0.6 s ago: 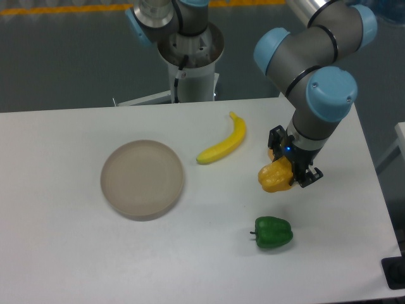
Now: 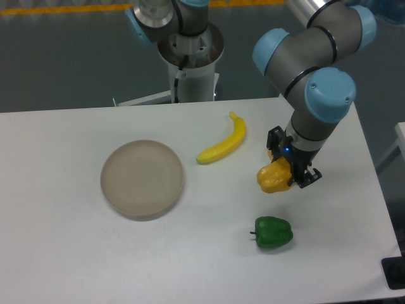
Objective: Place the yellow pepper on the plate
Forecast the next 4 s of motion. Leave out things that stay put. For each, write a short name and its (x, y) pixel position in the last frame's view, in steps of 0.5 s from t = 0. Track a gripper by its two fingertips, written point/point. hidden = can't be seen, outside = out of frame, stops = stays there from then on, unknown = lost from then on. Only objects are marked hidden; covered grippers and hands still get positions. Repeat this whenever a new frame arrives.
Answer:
yellow bell pepper: (275, 176) (222, 170) (168, 163) (144, 168) (153, 168) stops
black two-finger gripper: (275, 162)/(290, 184) (222, 158)/(237, 178) (170, 153)/(183, 171) (143, 160)/(157, 177) (142, 159)/(161, 184) (187, 160)/(210, 187) (233, 160)/(259, 190) (266, 156)/(292, 186) (279, 156)/(304, 186)

